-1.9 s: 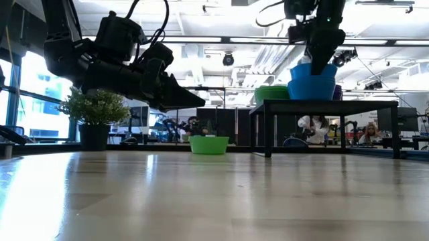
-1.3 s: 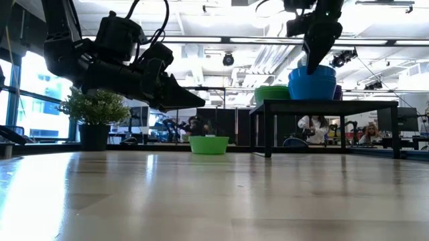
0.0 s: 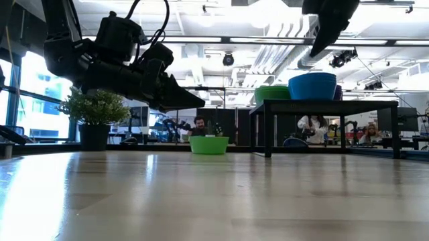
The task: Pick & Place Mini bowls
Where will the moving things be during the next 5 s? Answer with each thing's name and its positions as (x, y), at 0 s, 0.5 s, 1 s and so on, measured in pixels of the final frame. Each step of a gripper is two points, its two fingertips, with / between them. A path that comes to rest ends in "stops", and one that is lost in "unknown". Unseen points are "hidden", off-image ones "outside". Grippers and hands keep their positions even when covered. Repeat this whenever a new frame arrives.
green mini bowl: (208, 145) (208, 145) (208, 145) (208, 145) (208, 145) (207, 144) (203, 144) (203, 141) (220, 126) (247, 128) (261, 140)
robot's left gripper: (204, 104)/(204, 104) (205, 103)/(205, 103) (206, 80)/(206, 80) (223, 90)/(223, 90) (209, 103)/(212, 102) (202, 128)/(205, 131) (202, 144)/(203, 148) (199, 147)/(199, 147) (206, 128)/(206, 128) (262, 121)/(262, 121) (267, 130)/(269, 130)
robot's right gripper: (311, 55)/(310, 58) (301, 35)/(300, 35) (310, 29)/(310, 30) (334, 28)/(334, 28) stops

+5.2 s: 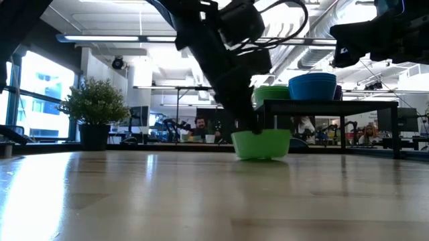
green mini bowl: (261, 144) (264, 148) (264, 148) (264, 148) (265, 147) (267, 96) (271, 60) (275, 73) (274, 80) (273, 88) (273, 89)
robot's left gripper: (257, 134)/(259, 134) (244, 113)/(245, 113) (210, 95)/(210, 95) (201, 105)/(201, 105) (201, 106)/(201, 106) stops
robot's right gripper: (332, 28)/(332, 28) (310, 57)/(310, 57) (292, 89)/(290, 90) (276, 129)/(271, 126) (273, 152)/(271, 151) (272, 114)/(272, 114) (267, 38)/(267, 38) (272, 76)/(272, 76) (271, 80)/(271, 80) (271, 85)/(272, 85) (270, 70)/(270, 71)

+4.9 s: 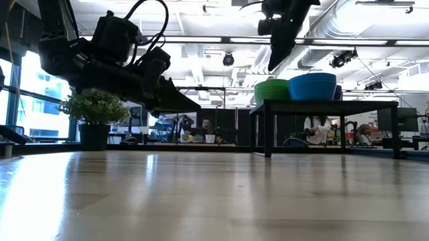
robot's left gripper: (200, 109)/(200, 109) (200, 109)/(200, 109) (200, 108)/(200, 108) (200, 108)/(200, 108) (188, 97)/(188, 97) (163, 82)/(163, 82) (149, 77)/(149, 77) (134, 82)/(134, 82) (119, 71)/(119, 71) stops
robot's right gripper: (270, 70)/(270, 71) (271, 79)/(271, 79) (276, 94)/(276, 94) (273, 97)/(273, 97) (263, 70)/(263, 70) (282, 51)/(282, 51) (311, 56)/(311, 56) (331, 64)/(331, 64) (334, 57)/(334, 57) (328, 63)/(328, 63) (326, 70)/(326, 70)

